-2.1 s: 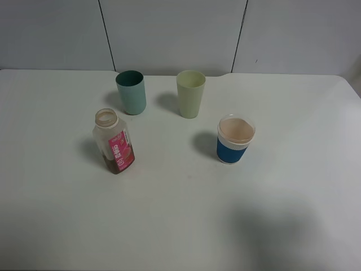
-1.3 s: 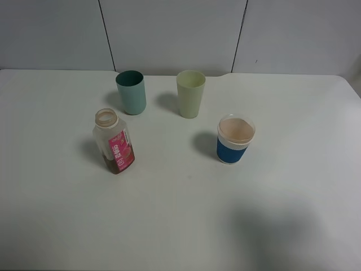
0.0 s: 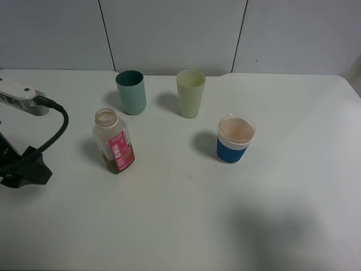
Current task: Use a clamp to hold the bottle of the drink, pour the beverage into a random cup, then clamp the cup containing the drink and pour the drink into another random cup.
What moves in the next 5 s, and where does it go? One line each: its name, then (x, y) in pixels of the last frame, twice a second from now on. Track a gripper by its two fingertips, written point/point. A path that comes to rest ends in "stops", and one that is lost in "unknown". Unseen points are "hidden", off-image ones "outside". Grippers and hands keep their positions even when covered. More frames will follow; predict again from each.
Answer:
clear bottle with pink label: (114, 142) (114, 142) (114, 142) (114, 142) (114, 142) (115, 142) (118, 141) (115, 139) (95, 127) (91, 111) (114, 95)
left gripper: (52, 173)/(15, 157) (99, 184)/(57, 167) (112, 163)/(71, 147) (125, 158)/(83, 143) (138, 152)/(95, 139) (145, 148)/(104, 137) (136, 145)/(107, 138) (131, 144)/(105, 137) (109, 131)/(83, 126) (102, 117)/(79, 108) (124, 103)/(107, 84)

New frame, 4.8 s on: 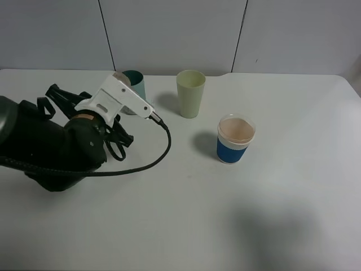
clear bottle with pink label: (105, 102) (123, 88) (143, 81) (175, 83) (192, 83) (197, 80) (199, 78) (200, 77) (200, 76) stops
left gripper: (116, 110)/(97, 94) (132, 95)/(118, 74) (150, 90)/(141, 64) (177, 92)/(175, 66) (193, 94)/(194, 67) (197, 92)/(201, 65) (198, 90)/(205, 64) (199, 90)/(207, 64) (199, 89)/(209, 63) stops

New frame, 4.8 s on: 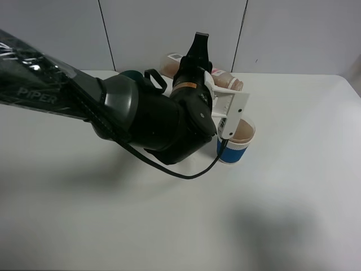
clear bottle with pink label: (201, 75) (202, 73) (202, 72) (203, 71) (205, 69) (207, 67) (209, 66) (216, 58) (221, 54) (224, 50) (219, 60)
left gripper: (199, 88)/(210, 62) (200, 86)/(211, 61) (201, 85)/(213, 60) (201, 84)/(213, 59) (202, 82)/(216, 58) (204, 80)/(218, 57) (205, 79)/(221, 56) (211, 72)/(229, 50) (215, 68)/(234, 47) (218, 65)/(238, 46) (214, 73)/(230, 51)

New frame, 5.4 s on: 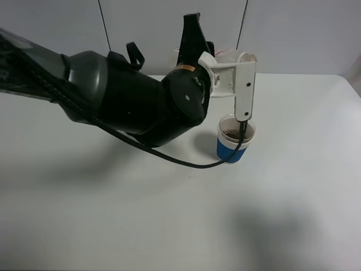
clear bottle with pink label: (211, 63) (149, 66) (119, 78) (92, 86) (78, 99) (83, 112) (94, 117) (98, 123) (101, 125) stops
left gripper: (209, 73)/(210, 43) (161, 81)/(136, 57) (135, 92)/(105, 79) (109, 96)/(81, 87) (95, 106)/(67, 98) (100, 118)/(73, 110) (111, 123)/(85, 115) (114, 128)/(88, 120) (116, 130)/(91, 123) (120, 131)/(89, 123) (127, 133)/(85, 122)

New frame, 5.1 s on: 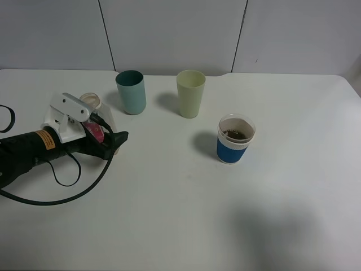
left gripper: (128, 133)/(84, 121) (118, 138)/(76, 125) (107, 143)/(69, 129) (67, 98)/(34, 88) (26, 54)/(0, 48) outside outside outside outside outside outside

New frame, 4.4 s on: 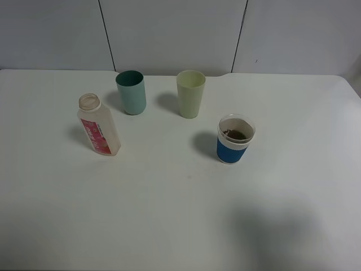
right gripper: outside outside outside outside outside outside outside outside (246, 67)/(296, 47) (247, 102)/(293, 84) (247, 149)/(289, 132)

